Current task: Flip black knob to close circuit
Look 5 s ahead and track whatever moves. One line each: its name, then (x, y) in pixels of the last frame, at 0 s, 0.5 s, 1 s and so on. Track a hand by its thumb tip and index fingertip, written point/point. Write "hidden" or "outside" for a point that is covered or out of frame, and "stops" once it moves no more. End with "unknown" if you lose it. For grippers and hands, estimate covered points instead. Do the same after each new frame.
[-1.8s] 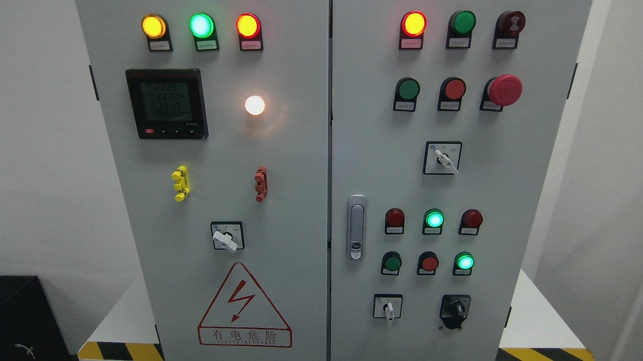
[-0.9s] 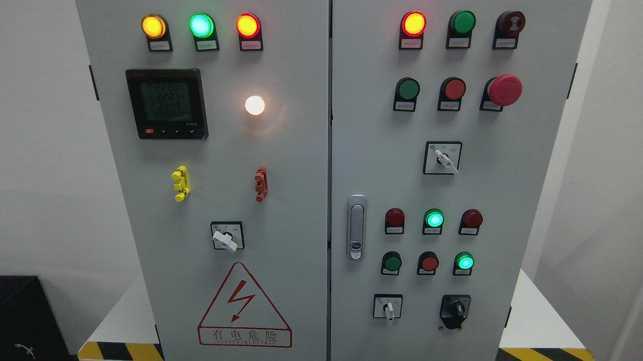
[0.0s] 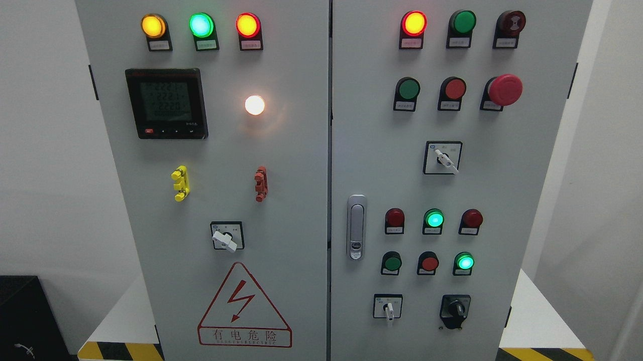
grey robot hand: outside outside outside outside outside outside (428, 341)/(456, 359) (433, 333)/(462, 352) (441, 325)/(472, 344) (446, 322)/(478, 341) (448, 321)/(481, 340)

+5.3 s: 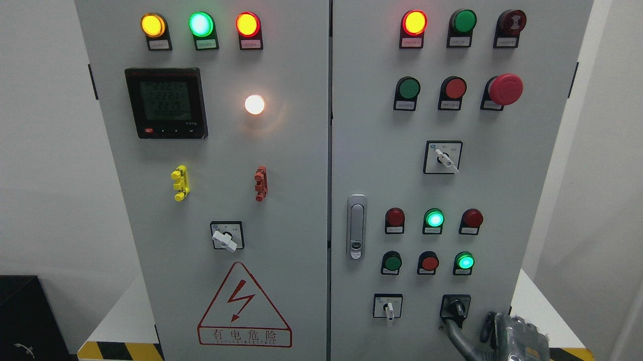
grey robot hand: (449, 321)/(483, 339) (453, 322)/(487, 339) (457, 322)/(492, 340) (460, 324)/(497, 343) (463, 324)/(500, 342) (463, 324)/(501, 341) (464, 323)/(500, 340) (460, 321)/(493, 335) (452, 323)/(484, 339) (443, 338)/(469, 349) (434, 360)/(453, 359)

